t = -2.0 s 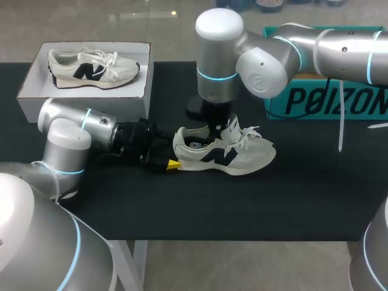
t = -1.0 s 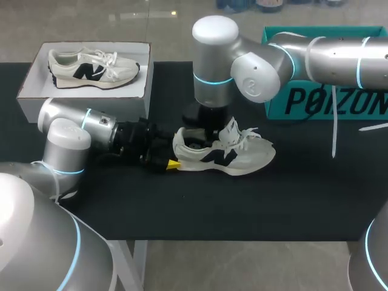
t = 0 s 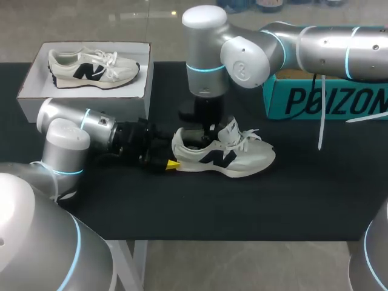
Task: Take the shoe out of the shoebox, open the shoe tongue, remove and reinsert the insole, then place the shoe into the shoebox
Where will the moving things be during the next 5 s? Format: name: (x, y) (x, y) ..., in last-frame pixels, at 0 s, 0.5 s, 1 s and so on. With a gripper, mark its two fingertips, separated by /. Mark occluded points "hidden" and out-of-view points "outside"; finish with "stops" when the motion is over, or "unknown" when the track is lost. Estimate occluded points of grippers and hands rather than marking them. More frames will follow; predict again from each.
black and blue insole: (224, 154) (224, 150) (229, 146) (226, 143) (215, 140) (200, 118) (191, 87) (192, 62) (192, 61) (195, 74) (195, 70)
robot's right gripper: (213, 152)/(213, 151) (216, 142)/(216, 141) (227, 139)/(228, 138) (224, 134)/(224, 134) (202, 130)/(202, 130) (186, 114)/(186, 114) (180, 70)/(180, 69) (186, 48)/(186, 47) (186, 48)/(186, 48) (187, 60)/(188, 60) (192, 51)/(192, 51)

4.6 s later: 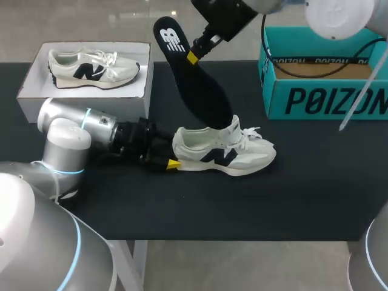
black and blue insole: (195, 77) (195, 68) (201, 69) (211, 62) (222, 56) (224, 58) (226, 59) (226, 59) (226, 59) (226, 59) (229, 59)
robot's left gripper: (183, 146)/(180, 164) (183, 146)/(180, 164) (183, 146)/(180, 164) (183, 146)/(180, 164) (183, 146)/(180, 164) (183, 146)/(180, 164) (183, 144)/(179, 166) (176, 144)/(171, 167) (168, 135)/(159, 155) (171, 129)/(161, 148) (172, 125)/(163, 145)
robot's right gripper: (190, 61)/(191, 61) (191, 49)/(191, 49) (198, 53)/(198, 52) (208, 43)/(208, 43) (221, 31)/(221, 31) (225, 36)/(225, 36) stops

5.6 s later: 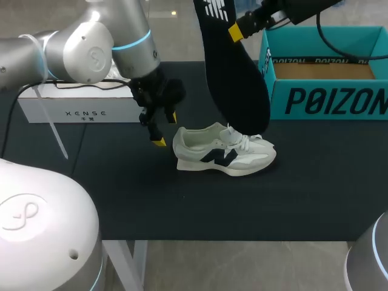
white sneaker with black logo: (223, 152) (223, 152) (223, 152) (223, 152) (223, 152) (224, 152) (223, 146) (222, 147) (223, 154) (222, 162) (224, 166)
robot's left gripper: (172, 125)/(163, 145) (176, 120)/(166, 141) (195, 115)/(186, 137) (204, 123)/(197, 146) (207, 131)/(203, 143) (208, 138)/(207, 138) (212, 129)/(211, 130) (217, 116)/(216, 117) (225, 128)/(224, 128) (230, 144)/(229, 144) (234, 143)/(233, 143)

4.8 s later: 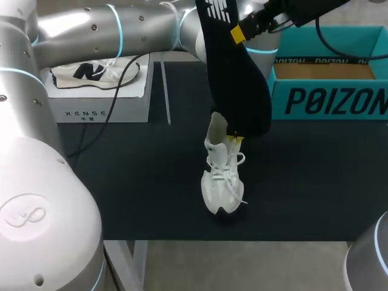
black and blue insole: (233, 61) (233, 61) (233, 61) (233, 61) (233, 61) (233, 61) (233, 61) (233, 61) (233, 61) (242, 63) (253, 66)
robot's left gripper: (233, 144)/(232, 144) (234, 149)/(232, 149) (253, 137)/(232, 138) (241, 104)/(213, 115) (217, 100)/(192, 120) (208, 96)/(193, 123) (221, 89)/(211, 117) (226, 89)/(224, 115) (233, 83)/(230, 108) (234, 79)/(231, 105) (234, 79)/(231, 105)
robot's right gripper: (233, 39)/(234, 38) (233, 39)/(234, 39) (233, 39)/(234, 38) (233, 39)/(234, 39) (233, 39)/(234, 38) (233, 39)/(234, 38) (233, 39)/(234, 38) (233, 39)/(234, 38) (233, 39)/(234, 38) (233, 39)/(234, 38) (255, 40)/(256, 40)

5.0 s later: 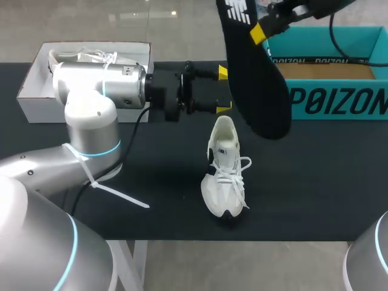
black and blue insole: (253, 66) (301, 95) (278, 105) (254, 104) (241, 97) (238, 97) (236, 99) (235, 102) (233, 105) (233, 104) (234, 100)
robot's left gripper: (234, 79)/(231, 105) (234, 79)/(231, 105) (235, 80)/(232, 106) (240, 81)/(235, 106) (241, 87)/(237, 105) (239, 95)/(238, 97) (234, 99)/(234, 100) (230, 101)/(230, 102) (233, 103)/(232, 104) stops
robot's right gripper: (255, 40)/(256, 40) (305, 75)/(306, 75) (285, 88)/(285, 88) (258, 87)/(258, 87) (245, 78)/(246, 78) (242, 77)/(242, 78) (248, 71)/(262, 78) (277, 68)/(298, 66) (278, 65)/(305, 54) (274, 64)/(302, 51) (274, 64)/(302, 51)

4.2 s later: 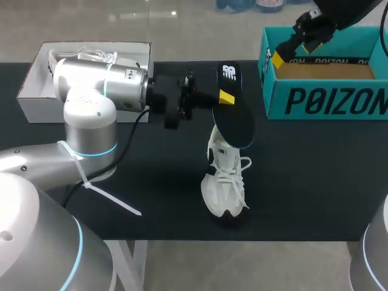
black and blue insole: (233, 106) (234, 102) (235, 99) (235, 94) (233, 86) (232, 82) (230, 82) stops
robot's left gripper: (234, 103)/(233, 104) (234, 103)/(234, 104) (233, 98)/(233, 99) (235, 92)/(235, 94) (233, 89)/(233, 91) (233, 85)/(233, 87) (232, 83)/(232, 83) (229, 83)/(229, 83) (230, 80)/(230, 80) stops

